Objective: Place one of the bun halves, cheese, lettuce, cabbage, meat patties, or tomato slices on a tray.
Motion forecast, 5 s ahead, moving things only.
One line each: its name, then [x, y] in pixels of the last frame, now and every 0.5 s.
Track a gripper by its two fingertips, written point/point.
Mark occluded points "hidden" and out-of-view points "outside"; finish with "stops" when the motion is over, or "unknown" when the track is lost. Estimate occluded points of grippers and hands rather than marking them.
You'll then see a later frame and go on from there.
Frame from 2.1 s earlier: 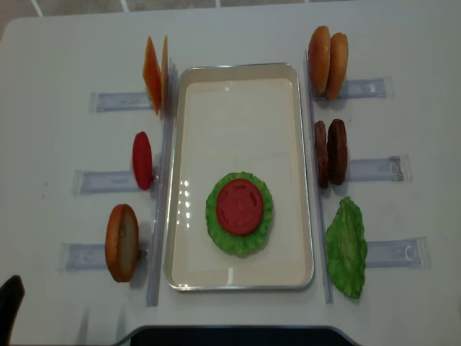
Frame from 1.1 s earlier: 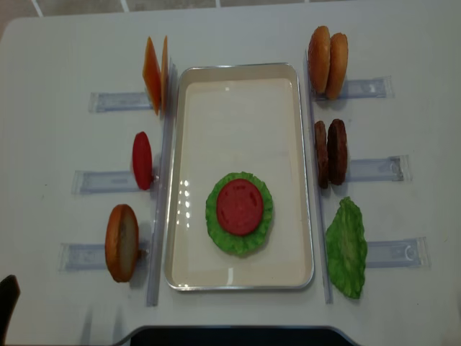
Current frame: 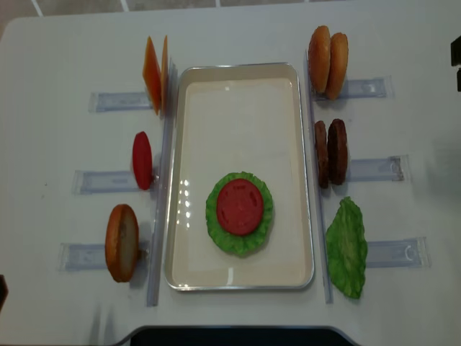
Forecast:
brown meat patty: [321, 154] [321, 154] [321, 154] [321, 154] [321, 154] [321, 154] [321, 154] [321, 154] [323, 151] [326, 147] [313, 125]
right gripper: outside [444, 92]/[460, 96] [382, 97]/[416, 102] [329, 120]/[362, 123] [308, 127]/[340, 130] [306, 137]/[336, 139] [306, 146]/[335, 148] [306, 155]/[334, 157] [315, 151]/[333, 153] [321, 145]/[333, 146] [310, 120]/[320, 122]

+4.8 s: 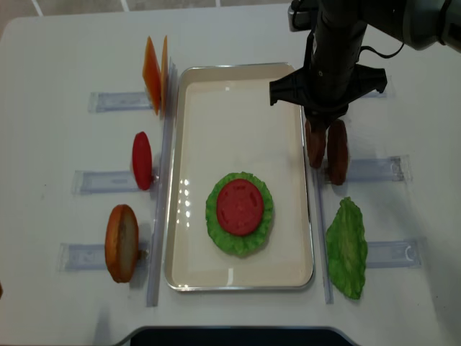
brown meat patty: [316, 134] [311, 116] [307, 148] [267, 173] [237, 187] [221, 196] [228, 195] [228, 197] [230, 201] [231, 202] [235, 205]
right gripper: [313, 130]/[324, 132] [306, 109]/[316, 112] [301, 139]/[310, 144] [266, 165]/[272, 170] [238, 180]/[242, 185] [224, 190]/[225, 194] [230, 189]/[231, 193] [230, 191]/[231, 194] [232, 195]/[233, 198] [232, 196]/[233, 198] [235, 197]/[237, 195]

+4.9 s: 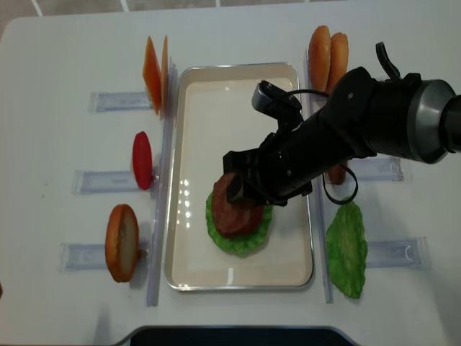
right gripper: [233, 200]/[232, 198] [250, 179]/[265, 178] [268, 159]/[299, 157] [295, 109]/[329, 104] [368, 91]/[403, 89] [400, 106]/[424, 105] [431, 122]/[445, 121] [457, 134]/[460, 134] outside outside outside

